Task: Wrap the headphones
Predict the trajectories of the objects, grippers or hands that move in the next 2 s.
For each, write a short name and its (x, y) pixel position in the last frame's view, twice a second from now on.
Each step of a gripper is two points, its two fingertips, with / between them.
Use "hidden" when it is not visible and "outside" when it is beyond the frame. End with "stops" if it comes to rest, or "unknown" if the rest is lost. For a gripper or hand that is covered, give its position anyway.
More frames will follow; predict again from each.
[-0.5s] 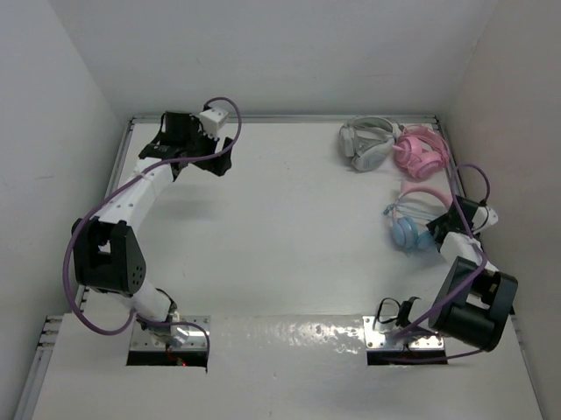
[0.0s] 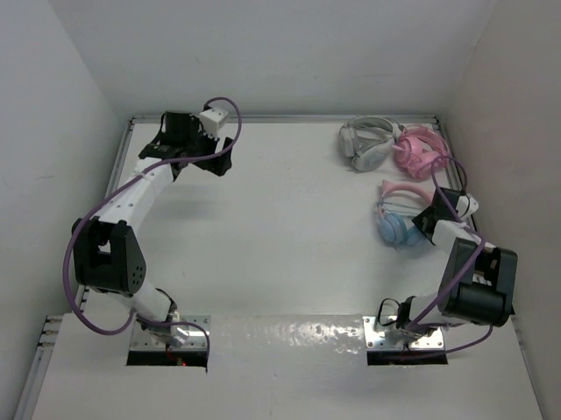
robot's left gripper: (209, 153)/(231, 165) (208, 152)/(231, 165) (208, 152)/(230, 165) (201, 179)/(223, 190) (201, 205)/(223, 214)
robot's right gripper: (420, 224)/(429, 234) (412, 213)/(423, 224) (411, 197)/(436, 216) (452, 222)/(470, 251) (463, 254)/(470, 288)

